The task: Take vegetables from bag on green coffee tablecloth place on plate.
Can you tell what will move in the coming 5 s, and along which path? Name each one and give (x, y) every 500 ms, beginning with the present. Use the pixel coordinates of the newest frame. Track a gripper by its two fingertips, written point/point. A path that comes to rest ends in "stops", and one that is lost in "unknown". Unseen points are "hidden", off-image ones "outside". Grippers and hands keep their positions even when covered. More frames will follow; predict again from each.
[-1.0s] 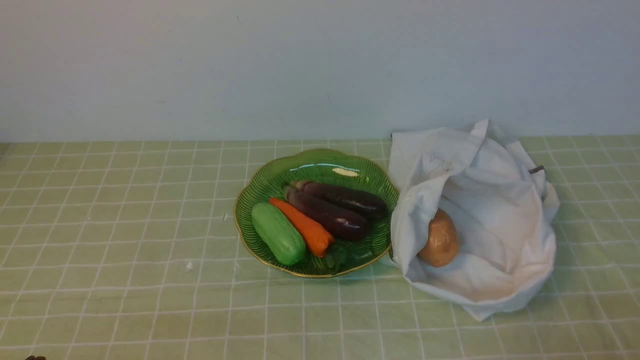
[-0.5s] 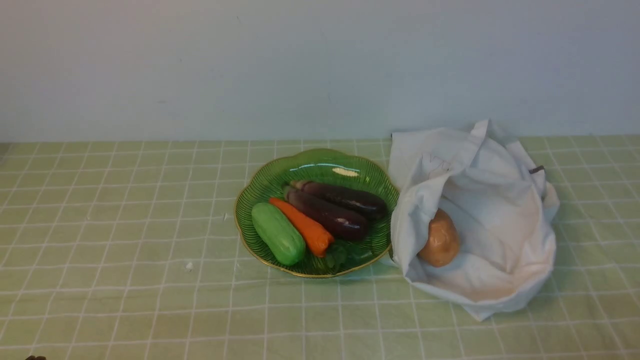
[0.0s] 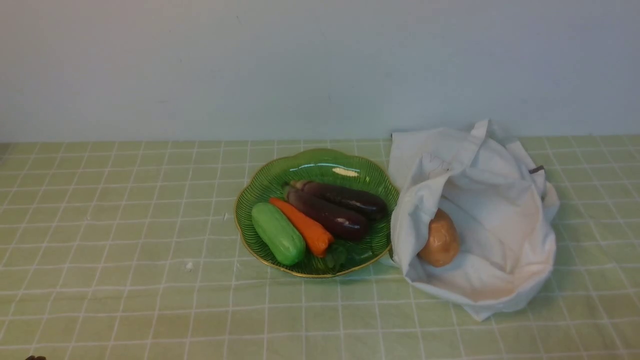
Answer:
brown potato: (436, 237) (436, 237) (436, 237) (436, 237) (437, 236) (448, 231) (460, 228) (419, 211) (379, 194) (345, 182) (339, 187)
robot's right gripper: outside outside outside (573, 279)/(573, 279) (452, 227)/(472, 227) (426, 249)/(465, 247) (474, 249)/(509, 248) (374, 209)/(409, 201) (325, 206)/(365, 192) (376, 104)/(408, 86) (592, 54)/(592, 54)

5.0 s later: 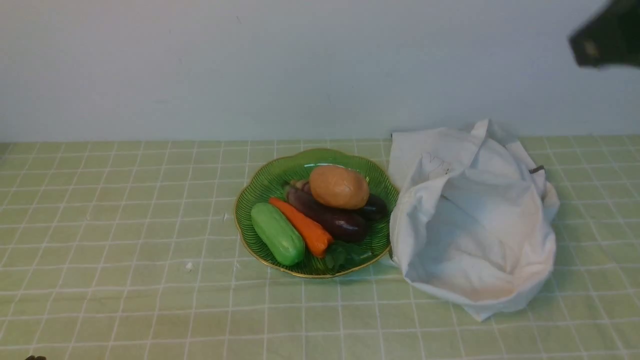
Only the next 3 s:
robot's right gripper: (592, 54)/(592, 54) outside outside outside outside outside outside

